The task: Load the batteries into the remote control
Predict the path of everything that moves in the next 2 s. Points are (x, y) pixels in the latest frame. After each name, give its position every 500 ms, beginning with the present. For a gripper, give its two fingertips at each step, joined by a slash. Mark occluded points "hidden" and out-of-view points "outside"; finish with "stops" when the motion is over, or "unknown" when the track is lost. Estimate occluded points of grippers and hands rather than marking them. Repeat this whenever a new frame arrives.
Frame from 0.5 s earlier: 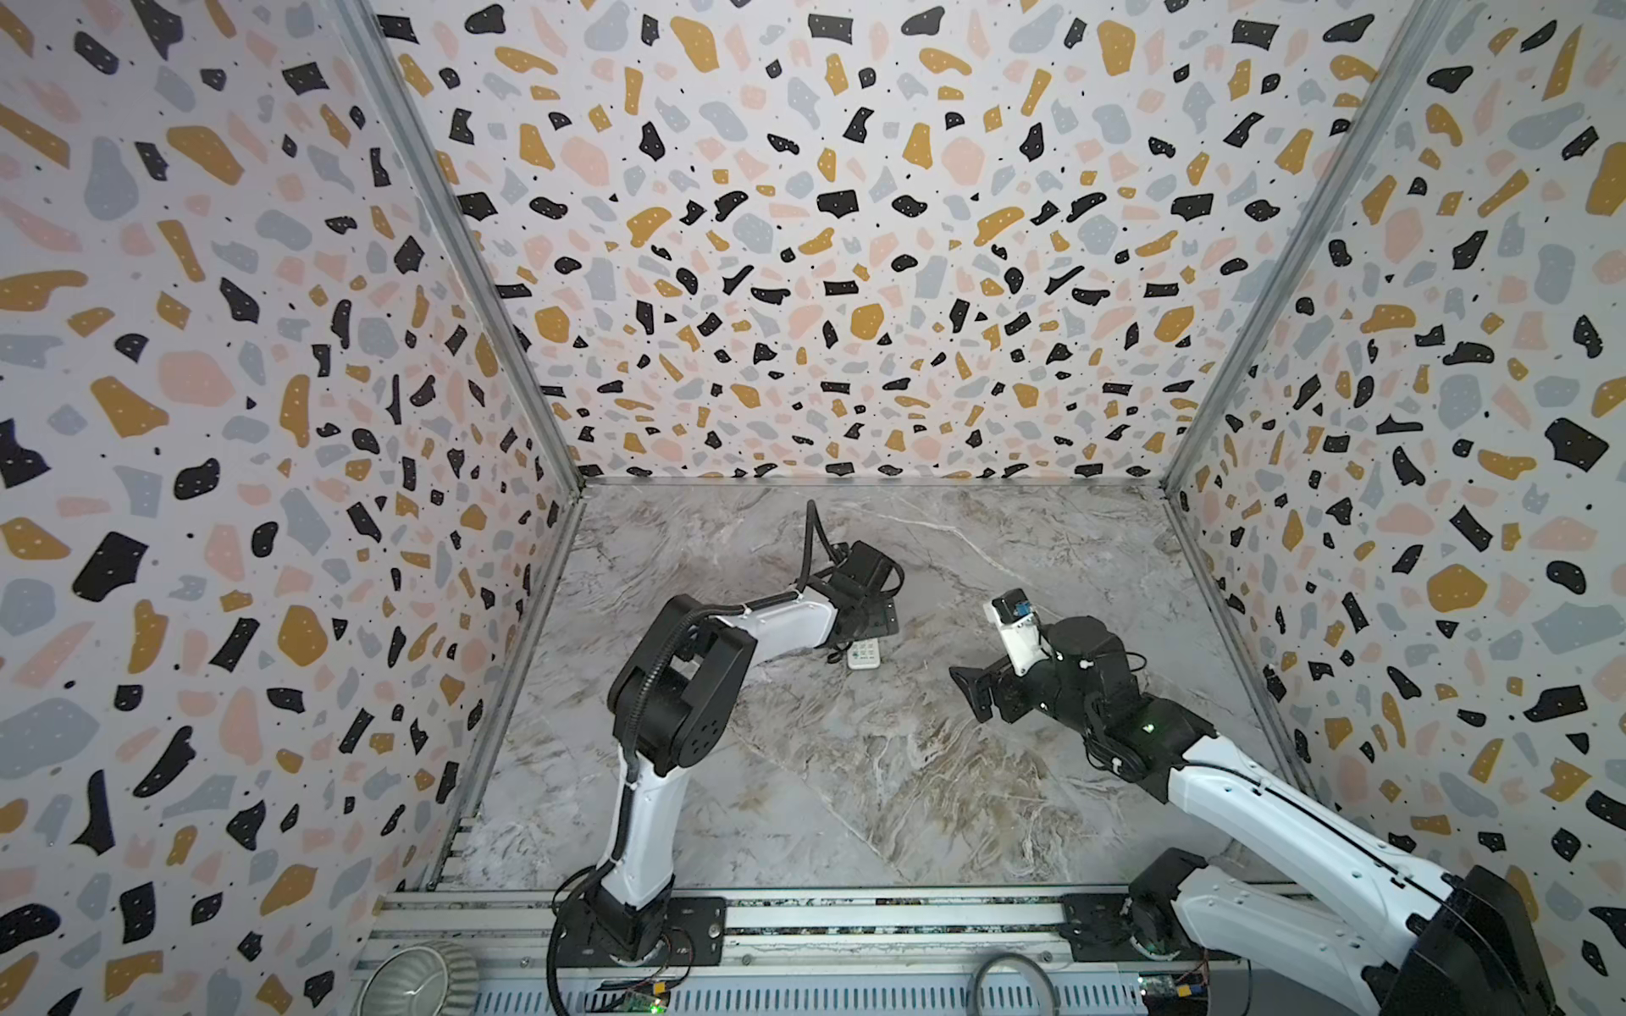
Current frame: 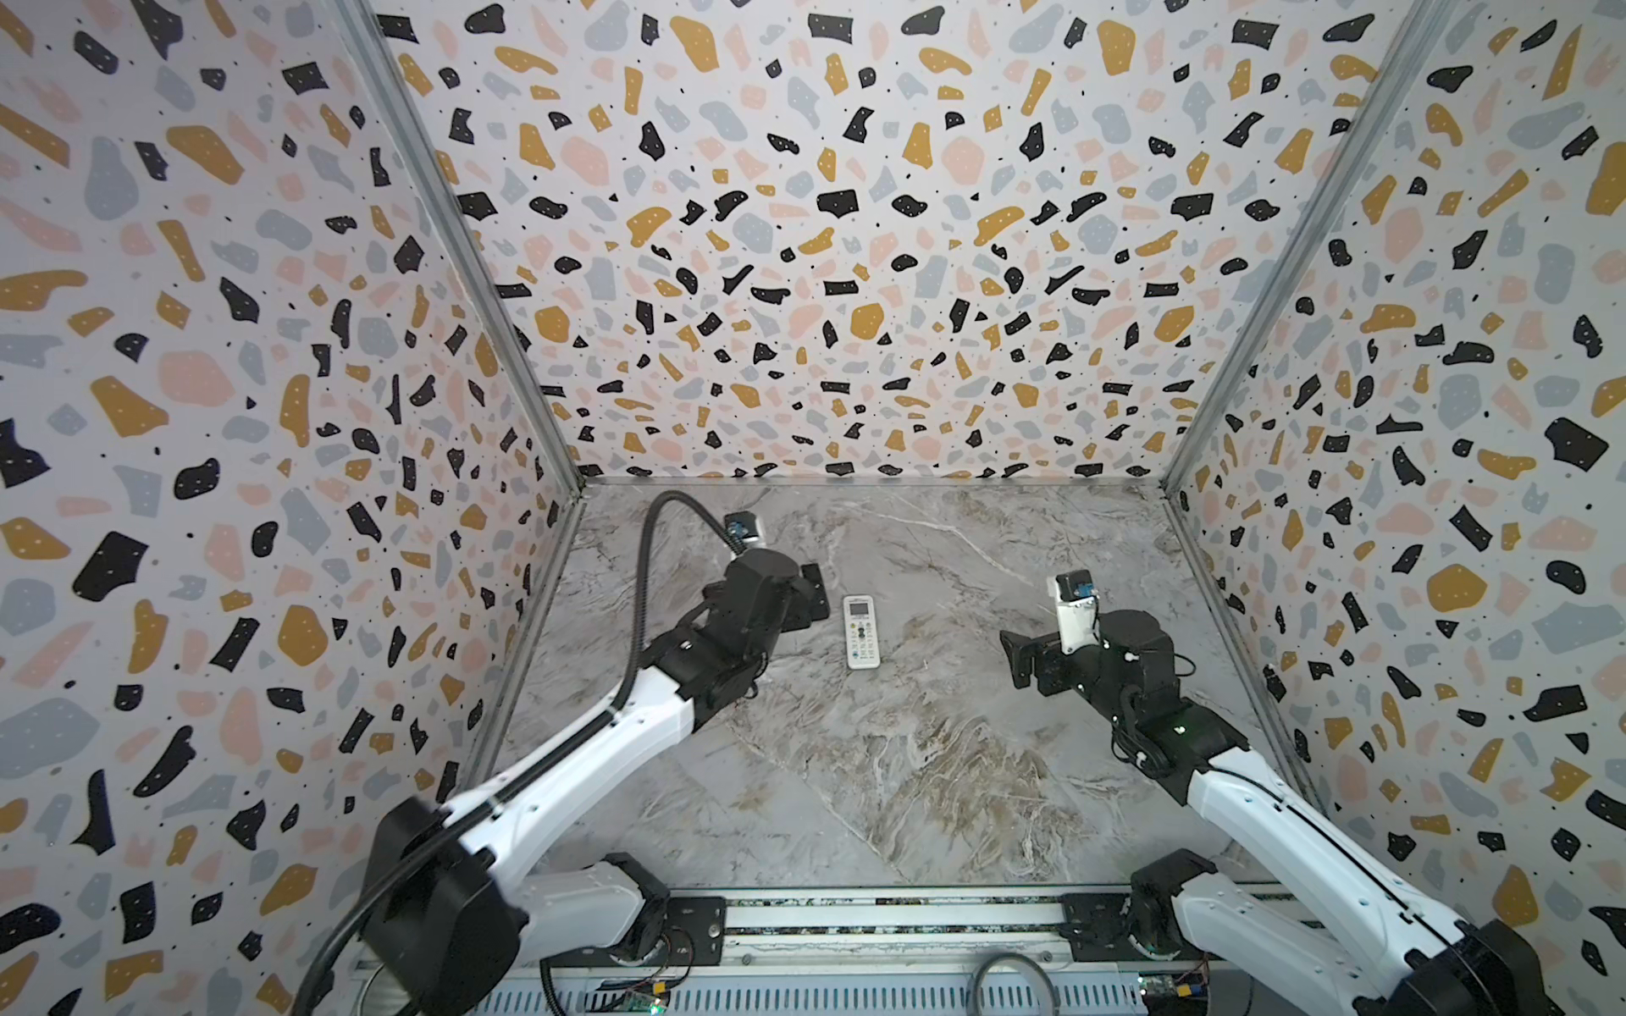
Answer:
robot's left gripper: (744, 583)/(812, 571) (629, 651)/(702, 630) (595, 674)/(663, 647) (591, 661)/(658, 633) (591, 660)/(658, 635)
robot's right gripper: (1003, 634)/(1064, 617) (1080, 634)/(1148, 641) (1087, 642)/(1154, 649) (1074, 632)/(1137, 634) (1065, 623)/(1129, 623)

